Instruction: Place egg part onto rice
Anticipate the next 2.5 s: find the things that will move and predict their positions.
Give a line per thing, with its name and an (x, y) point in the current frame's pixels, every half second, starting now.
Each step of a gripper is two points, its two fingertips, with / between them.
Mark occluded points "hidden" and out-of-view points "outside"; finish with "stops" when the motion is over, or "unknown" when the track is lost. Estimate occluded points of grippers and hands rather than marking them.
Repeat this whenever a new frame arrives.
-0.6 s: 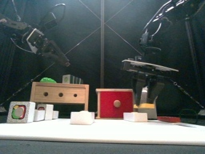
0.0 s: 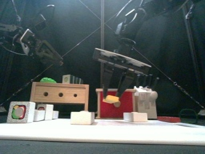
yellow toy egg piece: (111, 99) (85, 101) (88, 104) (86, 102) (85, 107) (83, 108)
left gripper: (61, 65)/(63, 63) (59, 67)/(61, 65) (59, 68)/(61, 65) (59, 68)/(61, 66) (58, 68)/(61, 66) (58, 69)/(60, 67)
right gripper: (104, 98)/(118, 100) (78, 101)/(92, 105) (80, 104)/(96, 106) (77, 102)/(94, 105) (76, 107)/(93, 109) (73, 105)/(92, 108)

